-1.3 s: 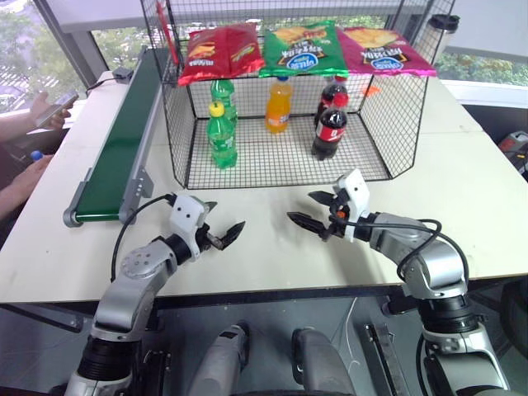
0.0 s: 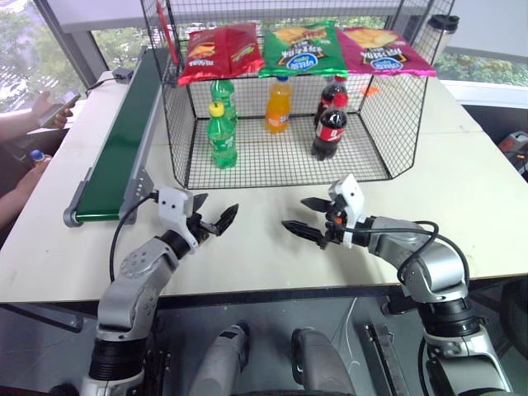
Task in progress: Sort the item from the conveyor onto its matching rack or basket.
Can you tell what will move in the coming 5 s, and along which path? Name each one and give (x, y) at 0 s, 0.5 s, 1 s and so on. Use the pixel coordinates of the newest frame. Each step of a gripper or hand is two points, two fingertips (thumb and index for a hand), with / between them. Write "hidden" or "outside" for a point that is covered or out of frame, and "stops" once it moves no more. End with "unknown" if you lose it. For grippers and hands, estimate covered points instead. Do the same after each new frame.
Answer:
orange soda bottle with blue cap: (48, 171) (99, 86) (130, 54) (130, 71) (118, 93) (106, 118) (99, 138) (96, 156) (181, 168) (253, 186) (268, 190)
left gripper: (209, 193)/(238, 204) (205, 194)/(235, 205) (201, 192)/(232, 203) (168, 184)/(202, 192) (97, 173)/(136, 172) (91, 173)/(131, 173) (89, 170)/(130, 169) (88, 165)/(130, 163) (178, 176)/(206, 184) (253, 196)/(271, 212) (268, 198)/(287, 216)
right gripper: (281, 222)/(300, 201) (280, 220)/(299, 198) (278, 220)/(296, 197) (272, 220)/(287, 193) (261, 220)/(273, 187) (256, 224)/(268, 190) (256, 225)/(268, 191) (258, 225)/(271, 191) (256, 213)/(270, 177) (253, 201)/(270, 165) (251, 194)/(272, 164)
human hand on the right: (38, 167)/(52, 160) (87, 72)/(101, 71) (67, 38)/(86, 31) (23, 51)/(45, 35) outside outside outside outside outside outside outside

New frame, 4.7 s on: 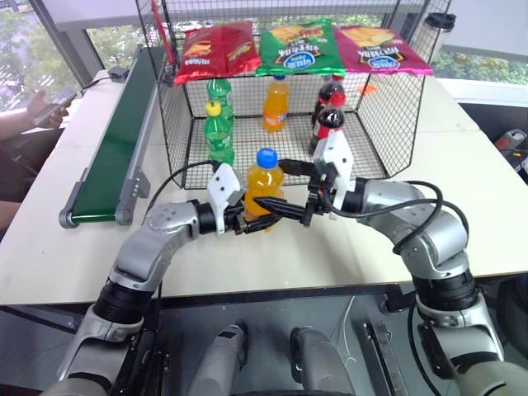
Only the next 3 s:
orange soda bottle with blue cap: (265, 190) (270, 190) (270, 189) (273, 164) (276, 137) (278, 140) (281, 140)
left gripper: (263, 199)/(282, 216) (271, 197)/(290, 215) (260, 185)/(290, 218) (233, 190)/(263, 212) (206, 197)/(239, 202) (196, 195)/(231, 199) (193, 192)/(229, 196)
right gripper: (253, 199)/(271, 163) (250, 191)/(273, 164) (250, 189)/(273, 163) (254, 159)/(278, 142) (259, 126)/(283, 119) (258, 123)/(287, 117) (269, 127)/(299, 109)

